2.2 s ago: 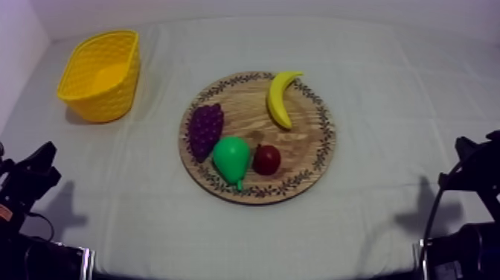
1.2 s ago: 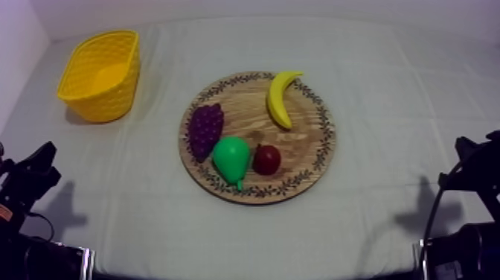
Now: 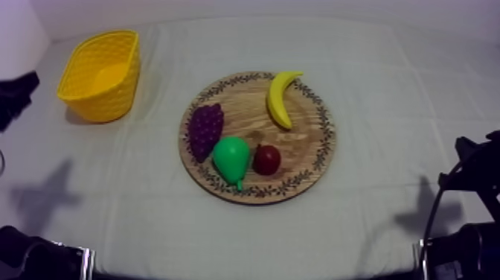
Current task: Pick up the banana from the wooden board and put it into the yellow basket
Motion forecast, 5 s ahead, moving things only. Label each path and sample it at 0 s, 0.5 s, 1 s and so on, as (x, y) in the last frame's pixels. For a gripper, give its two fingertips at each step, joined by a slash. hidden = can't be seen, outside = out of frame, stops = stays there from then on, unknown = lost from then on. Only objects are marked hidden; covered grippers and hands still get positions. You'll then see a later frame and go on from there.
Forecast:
robot's left gripper: (35, 78)/(37, 78) outside outside (211, 30)/(214, 29) (236, 60)/(239, 59) (244, 60)/(280, 57) (236, 70)/(273, 65) (251, 73)/(286, 70) (261, 79)/(293, 79) (257, 92)/(288, 93) (259, 95)/(282, 97)

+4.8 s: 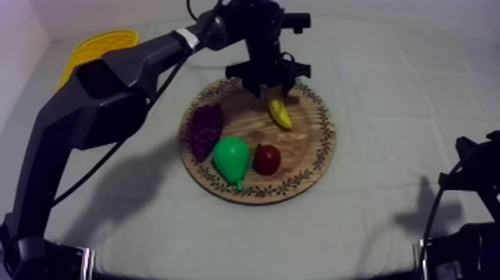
yellow banana: (278, 99) (278, 98) (255, 66) (150, 21) (120, 43) (89, 64) (95, 71) (99, 78) (102, 81) stops
robot's left gripper: (256, 95)/(284, 97) (265, 94)/(284, 95) (242, 65)/(262, 65) (141, 28)/(161, 22) (72, 59)/(89, 50) (82, 71)/(98, 63) (91, 78)/(105, 71) (90, 77)/(103, 70) (102, 55)/(104, 54) (61, 65)/(64, 65) (39, 135)/(42, 135)

